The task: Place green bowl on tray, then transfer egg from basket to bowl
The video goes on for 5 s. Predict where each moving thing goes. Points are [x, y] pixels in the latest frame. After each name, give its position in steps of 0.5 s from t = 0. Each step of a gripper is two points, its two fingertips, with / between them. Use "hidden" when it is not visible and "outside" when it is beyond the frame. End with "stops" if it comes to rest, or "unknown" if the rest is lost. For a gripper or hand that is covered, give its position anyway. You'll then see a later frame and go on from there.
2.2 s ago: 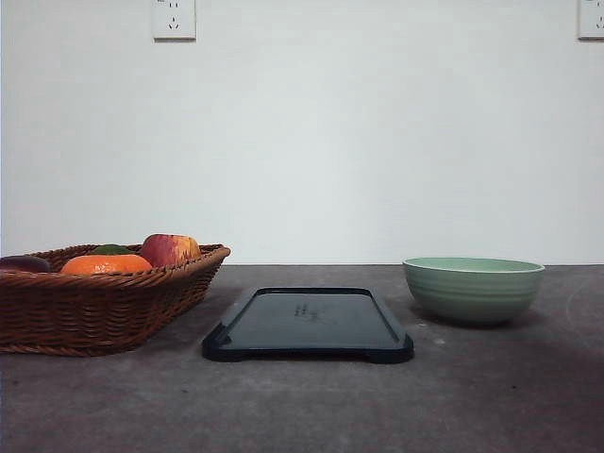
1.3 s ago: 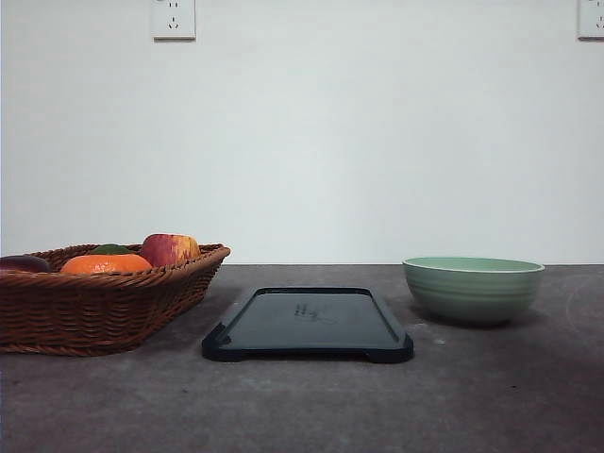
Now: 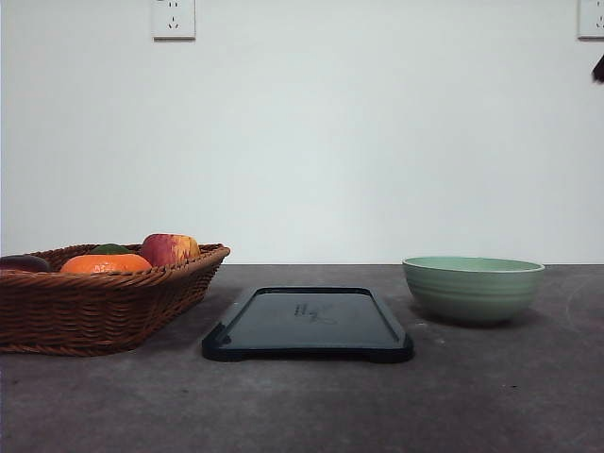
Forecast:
green ribbed bowl: [474, 291] [474, 291] [474, 291] [474, 291] [474, 291] [475, 290] [480, 280] [425, 187] [343, 189] [313, 247] [309, 270]
robot's left gripper: outside [44, 134]/[44, 134] [41, 143]/[71, 128] [42, 142]/[72, 127] [45, 139]/[74, 125] [48, 135]/[77, 121] stops
robot's right gripper: [602, 65]/[602, 65] [545, 126]/[546, 126] [521, 127]/[561, 146] [530, 136]/[572, 150] [514, 212]/[553, 222] [523, 272]/[532, 274] [533, 285]/[534, 285] [488, 181]/[489, 181] [379, 174]/[379, 174] [357, 250]/[357, 250] [354, 270]/[354, 270]

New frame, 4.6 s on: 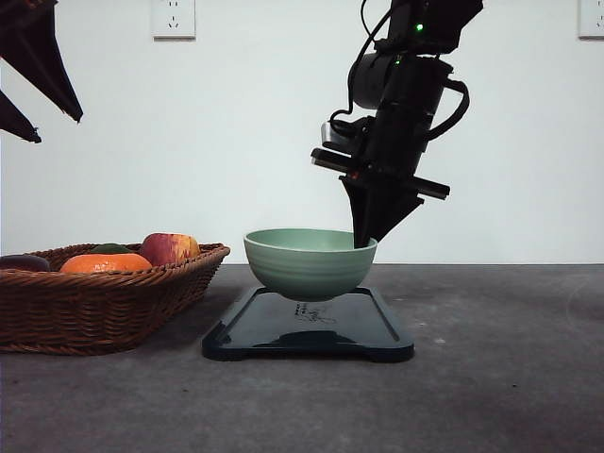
green ribbed bowl: [311, 264] [308, 272] [306, 281] stops
robot's left gripper: [48, 135]/[77, 121] [48, 135]/[77, 121] [45, 139]/[74, 124] [41, 144]/[70, 129] [41, 144]/[70, 129] [39, 145]/[69, 130] [57, 137]/[88, 122] [91, 219]/[130, 207] [99, 274]/[138, 265] [100, 294]/[138, 287] [107, 290]/[129, 286]
robot's right gripper: [355, 257]/[356, 257] [353, 270]/[354, 270] [342, 273]/[358, 276] [338, 186]/[352, 190] [364, 177]/[379, 183] [463, 204]/[480, 209] [553, 167]/[573, 172] [558, 144]/[579, 150] stops

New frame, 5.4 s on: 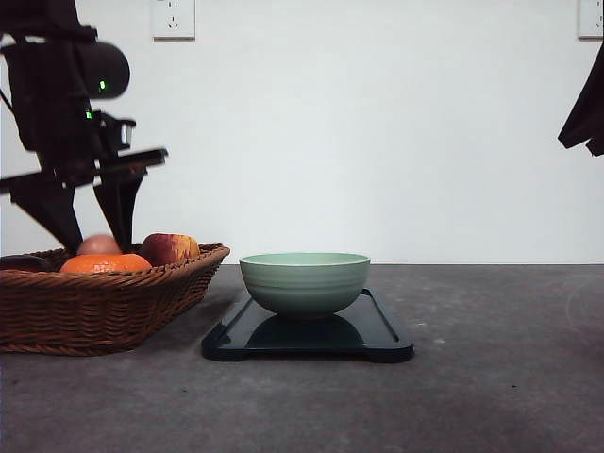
brown egg: [99, 254] [169, 236] [244, 217] [301, 219] hidden hidden hidden hidden hidden hidden hidden
robot's left gripper: [101, 271]/[122, 267] [139, 154]/[157, 148] [275, 94]/[292, 84] [303, 217]/[320, 212] [306, 267]/[323, 264] [311, 283]/[329, 280] [313, 290]/[331, 287] [306, 291]/[335, 288] [292, 220]/[322, 213] [221, 172]/[251, 162] [57, 184]/[94, 171]
robot's right gripper: [558, 144]/[579, 150] [558, 144]/[579, 150] [558, 144]/[579, 150] [558, 144]/[579, 150] [558, 144]/[579, 150] [558, 144]/[579, 150] [558, 144]/[579, 150] [559, 144]/[579, 151] [563, 150]/[583, 156] [564, 152]/[585, 158] [565, 163]/[585, 168]

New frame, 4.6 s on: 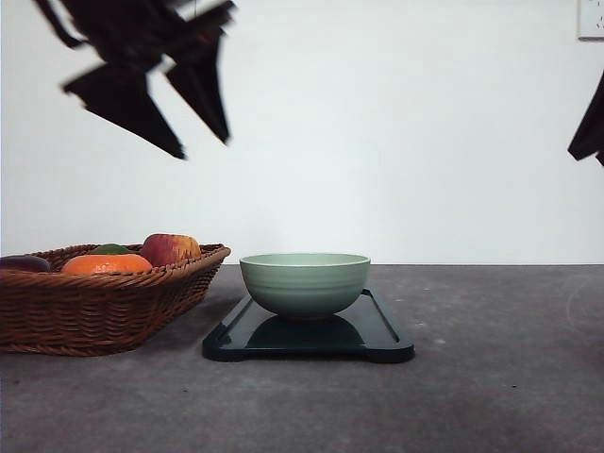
robot's left gripper: [194, 155]/[225, 144] [19, 185]/[59, 171] outside outside outside outside stops
robot's right gripper: [568, 156]/[588, 162] [555, 166]/[575, 171] [530, 171]/[542, 175] [524, 166]/[526, 167] [524, 166]/[526, 167] [524, 166]/[526, 167] [524, 166]/[526, 166] [528, 165]/[529, 166] outside outside outside

